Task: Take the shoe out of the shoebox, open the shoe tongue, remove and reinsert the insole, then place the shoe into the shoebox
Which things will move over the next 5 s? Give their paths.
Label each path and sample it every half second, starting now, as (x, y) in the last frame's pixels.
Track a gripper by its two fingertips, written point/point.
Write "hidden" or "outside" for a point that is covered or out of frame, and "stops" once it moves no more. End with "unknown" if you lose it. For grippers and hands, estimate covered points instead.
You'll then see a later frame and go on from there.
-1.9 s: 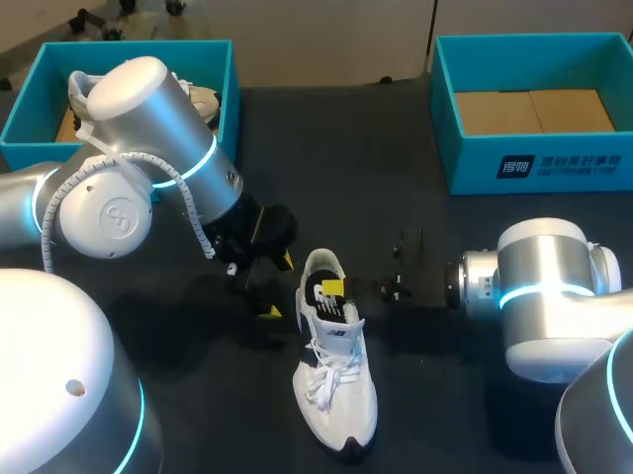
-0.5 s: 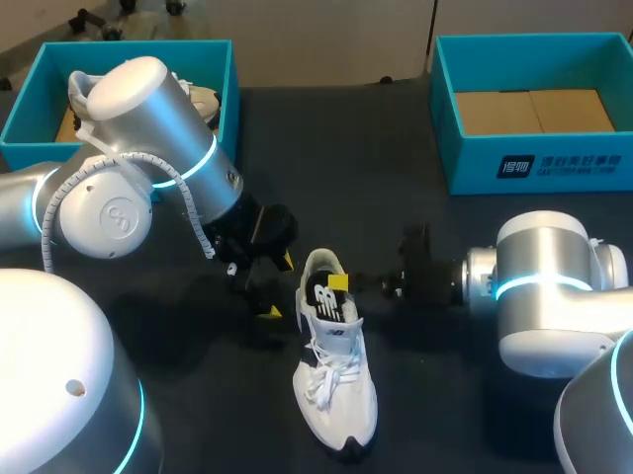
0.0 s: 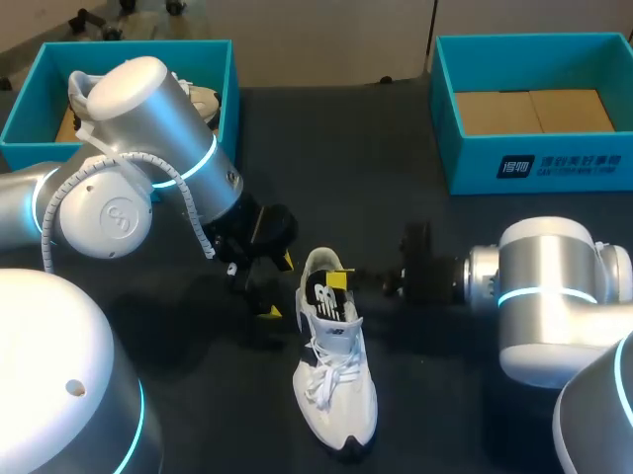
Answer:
robot's left gripper: (286, 272)/(276, 314) (286, 272)/(276, 314) (286, 272)/(276, 314) (284, 269)/(274, 311) (269, 261)/(259, 302) (243, 247)/(228, 287) (223, 231)/(204, 270) (196, 207)/(167, 246) stops
robot's right gripper: (327, 282)/(331, 280) (328, 268)/(337, 263) (340, 260)/(362, 248) (340, 260)/(366, 248) (328, 251)/(358, 239) (329, 251)/(365, 239) (322, 268)/(365, 251) (308, 276)/(356, 254) (305, 280)/(350, 262) (304, 283)/(322, 277) (314, 287)/(320, 285)

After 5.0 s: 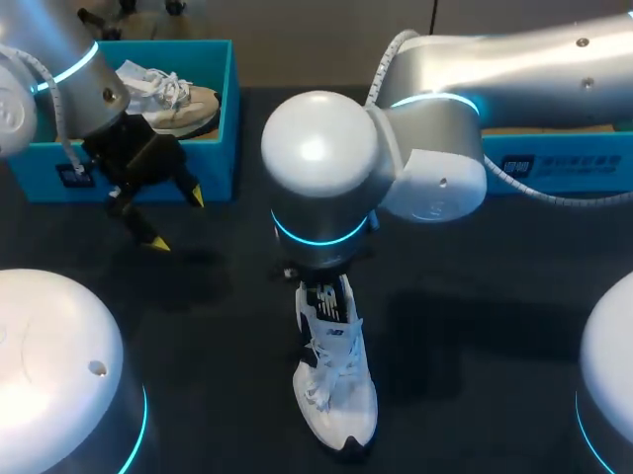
robot's left gripper: (196, 208)/(167, 247) (196, 208)/(167, 247) (196, 208)/(166, 247) (196, 208)/(166, 247) (196, 208)/(166, 247) (196, 208)/(167, 247) (196, 208)/(167, 247) (191, 202)/(159, 241) (190, 202)/(159, 241) (163, 186)/(129, 222) (165, 185)/(132, 222)
robot's right gripper: (314, 287)/(320, 285) (328, 283)/(328, 283) (327, 286)/(327, 286) (322, 291)/(322, 291) (330, 290)/(330, 290) (338, 292)/(338, 292) (335, 294)/(335, 294) (335, 294)/(335, 294) (335, 294)/(335, 294) (333, 294)/(333, 294) (331, 287)/(331, 287)

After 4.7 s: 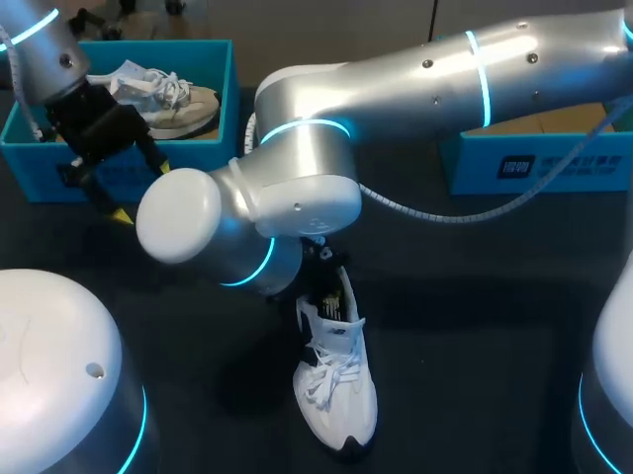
robot's right gripper: (335, 293)/(335, 293) (333, 285)/(333, 285) (342, 288)/(342, 288) (333, 297)/(333, 297) (340, 285)/(340, 285) (339, 294)/(339, 294) (328, 285)/(328, 285) (330, 295)/(330, 295) (329, 292)/(329, 292) (326, 306)/(326, 306) (324, 301)/(324, 301)

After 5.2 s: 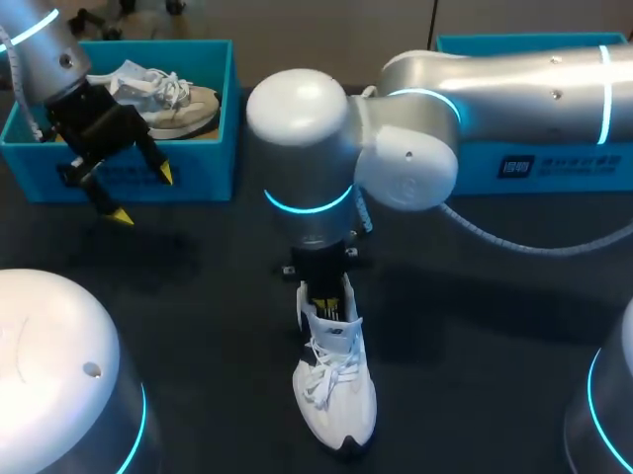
robot's right gripper: (324, 302)/(324, 302) (331, 313)/(331, 313) (312, 324)/(347, 321) (301, 327)/(357, 322) (302, 327)/(360, 321) (300, 335)/(360, 330) (301, 346)/(364, 341) (315, 356)/(346, 353) (328, 340)/(337, 339) (330, 332)/(334, 331) (327, 324)/(333, 323)

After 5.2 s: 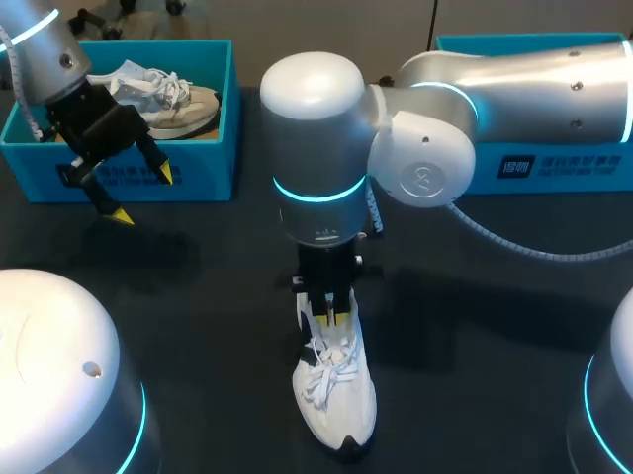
white sneaker with black trim: (334, 353) (334, 353) (334, 353) (334, 353) (334, 353) (334, 353) (334, 353) (334, 353) (337, 347) (352, 319) (366, 291)
robot's right gripper: (328, 324)/(334, 323) (317, 310)/(336, 303) (296, 303)/(337, 268) (306, 306)/(324, 262) (320, 290)/(322, 243) (322, 278)/(319, 234) (324, 279)/(318, 235) (330, 279)/(324, 238) (326, 279)/(322, 252) (326, 268)/(325, 262) (348, 214)/(347, 208)

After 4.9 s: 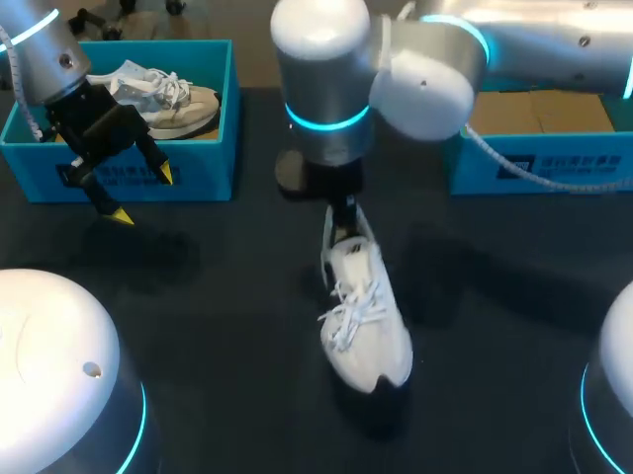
white sneaker with black trim: (364, 297) (372, 268) (393, 242) (444, 168) (446, 149) (486, 116) (543, 79) (542, 79) (577, 58) (574, 60) (572, 61)
robot's right gripper: (342, 230)/(342, 224) (353, 187)/(353, 181) (365, 167)/(363, 161) (410, 100)/(408, 95) (414, 85)/(412, 79) (451, 53)/(449, 48) (511, 17)/(510, 12) (514, 16)/(513, 11) outside outside (588, 21)/(590, 16)

